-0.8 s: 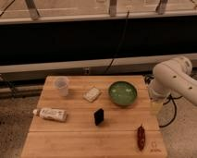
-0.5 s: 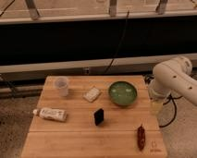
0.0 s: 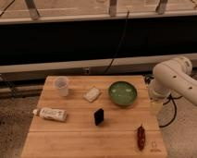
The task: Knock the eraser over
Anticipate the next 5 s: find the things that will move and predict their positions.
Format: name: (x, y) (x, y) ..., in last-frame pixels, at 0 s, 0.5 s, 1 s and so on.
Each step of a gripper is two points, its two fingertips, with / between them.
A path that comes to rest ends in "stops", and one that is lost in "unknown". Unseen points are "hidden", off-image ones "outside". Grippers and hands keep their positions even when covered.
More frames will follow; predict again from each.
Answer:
robot's right gripper: (152, 114)/(147, 92) (152, 114)/(147, 92) (149, 117)/(143, 95) (143, 121)/(136, 99) (138, 124)/(130, 102) (135, 125)/(127, 103) (132, 123)/(125, 106) (128, 117)/(126, 113) (125, 117)/(124, 115) (121, 117)/(121, 116) (113, 117)/(112, 116)

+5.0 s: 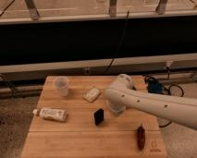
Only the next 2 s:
black eraser: (99, 117) (98, 117) (96, 115) (92, 112) (92, 112)
robot's right gripper: (113, 117)/(112, 116) (106, 116)/(105, 115) (99, 117)/(98, 116) (95, 118)/(94, 116) (92, 115)/(91, 114)

